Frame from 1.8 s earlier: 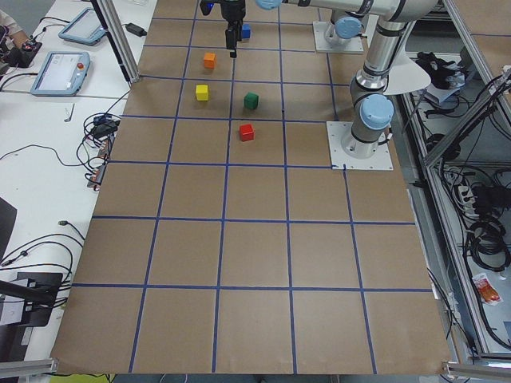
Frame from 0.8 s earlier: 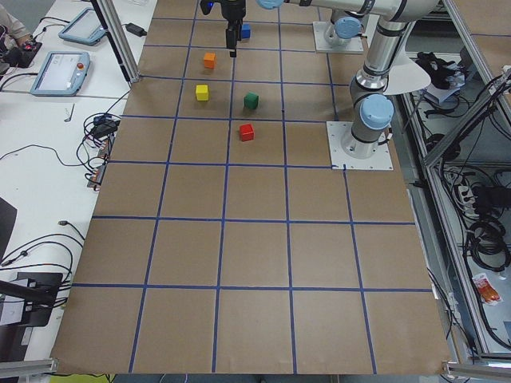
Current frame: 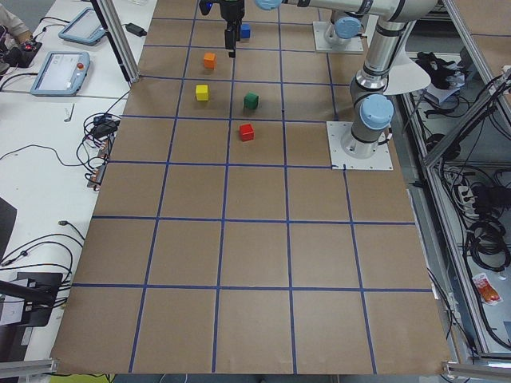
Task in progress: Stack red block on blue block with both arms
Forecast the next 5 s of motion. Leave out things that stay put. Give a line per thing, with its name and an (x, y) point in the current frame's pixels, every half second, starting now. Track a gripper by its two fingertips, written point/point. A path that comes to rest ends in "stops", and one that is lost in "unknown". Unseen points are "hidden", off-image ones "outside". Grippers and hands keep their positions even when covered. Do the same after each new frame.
red block: (247, 132) (247, 132) (247, 132) (247, 132) (247, 132) (244, 130) (239, 125) (240, 98) (240, 71) (243, 77) (244, 77)
left gripper: (232, 57)/(232, 50) (234, 64)/(234, 57) (236, 72)/(237, 64) (239, 100)/(240, 91) (242, 128)/(243, 118) (241, 136)/(241, 126) (236, 132)/(237, 123) (236, 104)/(237, 96) (237, 77)/(238, 70) (240, 83)/(241, 75) (233, 77)/(234, 69)

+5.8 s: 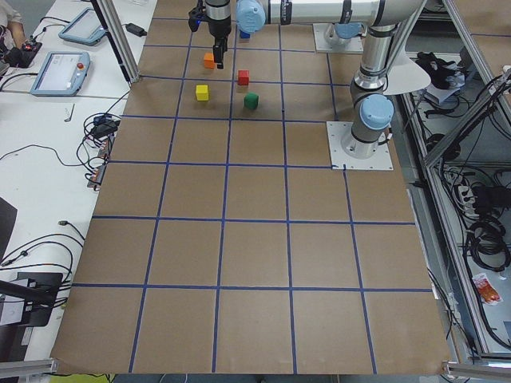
red block: (244, 77) (244, 77) (244, 77) (244, 77) (244, 77) (243, 77) (241, 68) (239, 58) (237, 49) hidden hidden
left gripper: (220, 68)/(221, 60) (225, 66)/(226, 58) (229, 64)/(230, 57) stops
right gripper: outside outside (237, 53)/(238, 46) (239, 60)/(240, 53) (243, 73)/(243, 65) (245, 81)/(244, 74) (243, 71)/(242, 64) (240, 62)/(240, 55) (238, 52)/(238, 46) (240, 39)/(240, 33) (243, 25)/(243, 19)

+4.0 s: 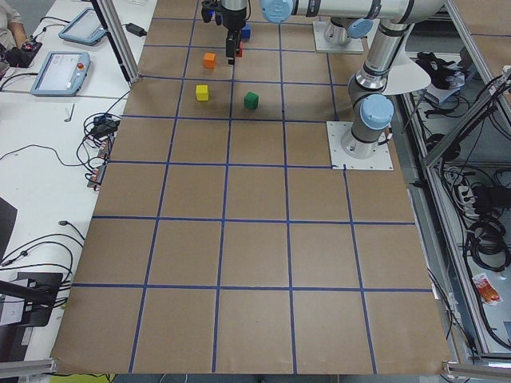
red block: (237, 49) hidden hidden hidden hidden (244, 22) stops
right gripper: (238, 53)/(238, 46) (240, 39)/(240, 33) (242, 26)/(242, 20) (244, 20)/(244, 15) (244, 23)/(244, 17) (244, 25)/(244, 19) (244, 25)/(244, 19) (244, 25)/(244, 19) (244, 23)/(244, 17) outside outside

